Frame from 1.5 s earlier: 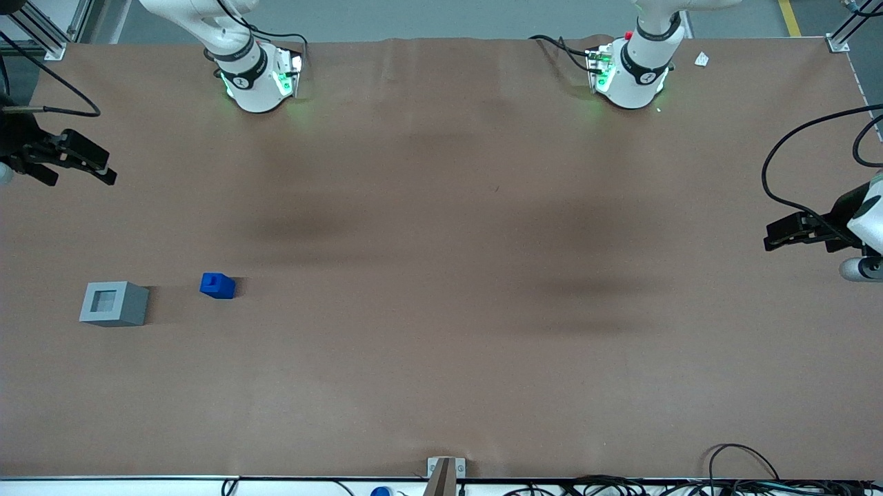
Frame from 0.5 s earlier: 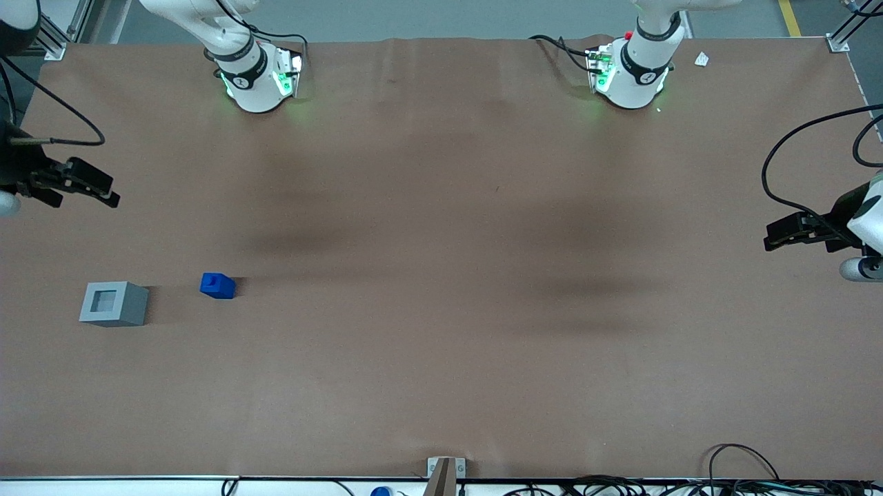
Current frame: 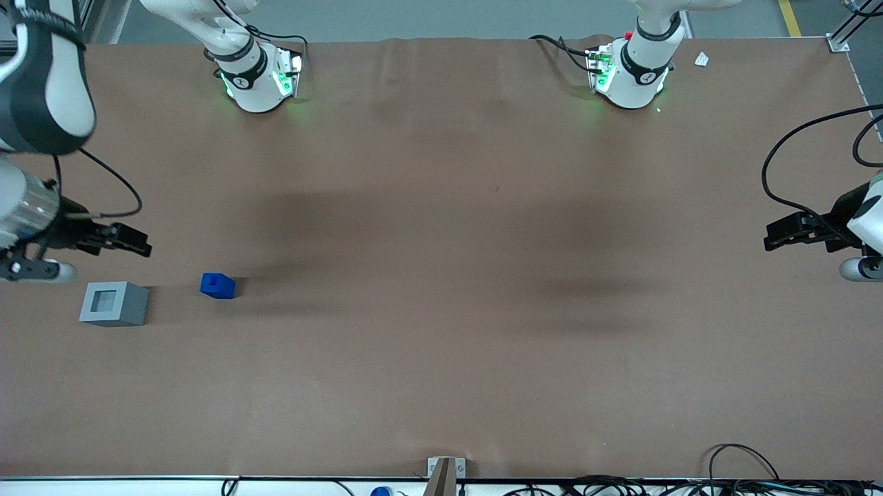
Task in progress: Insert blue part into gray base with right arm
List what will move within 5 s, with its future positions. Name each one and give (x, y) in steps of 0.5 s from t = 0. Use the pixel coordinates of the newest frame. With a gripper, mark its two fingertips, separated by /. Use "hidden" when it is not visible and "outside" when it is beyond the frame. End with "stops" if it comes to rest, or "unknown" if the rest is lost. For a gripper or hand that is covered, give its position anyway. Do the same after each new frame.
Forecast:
blue block part: (217, 285) (217, 285) (217, 285) (217, 285) (217, 286) (217, 287) (203, 287) (187, 287) (138, 285) (114, 284) (100, 286)
gripper: (103, 251)/(149, 252) (159, 286)/(198, 286) (183, 284)/(221, 284) (195, 285)/(231, 284) (196, 288)/(230, 287) (200, 286)/(226, 286) (201, 286)/(220, 286) (173, 285)/(193, 286) (123, 284)/(143, 286) (98, 284)/(118, 286) (84, 285)/(104, 287)

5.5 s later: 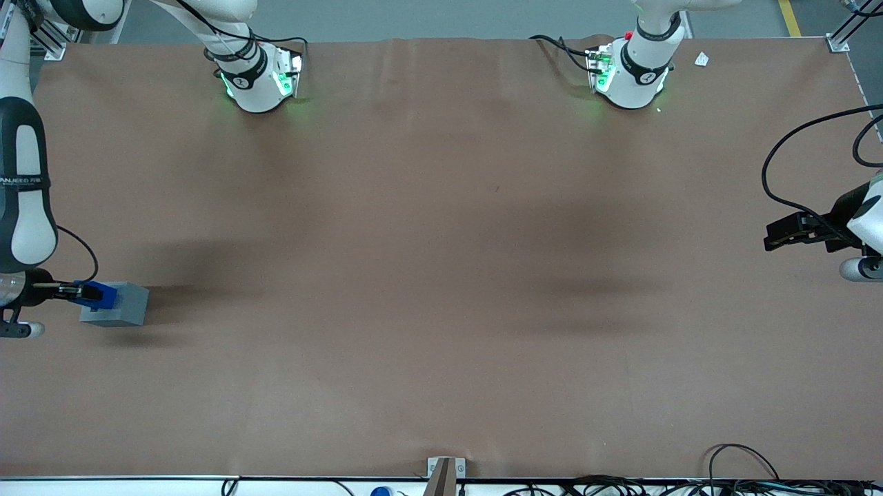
gripper: (80, 294)/(101, 295) (77, 300)/(98, 301) (75, 299)/(96, 300) (75, 299)/(96, 299) (76, 300)/(97, 299) (78, 299)/(99, 299) (80, 298)/(100, 298) (85, 298)/(105, 297) (73, 298)/(109, 296) (62, 300)/(101, 298) (43, 294)/(84, 292)

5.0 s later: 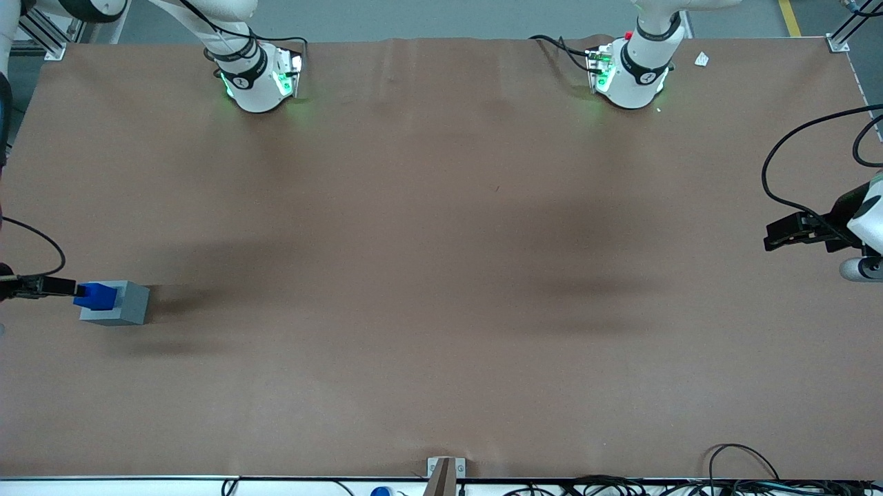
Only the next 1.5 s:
gripper: (42, 293)/(83, 291) (52, 271)/(97, 272) (55, 248)/(103, 247) (72, 193)/(120, 190)

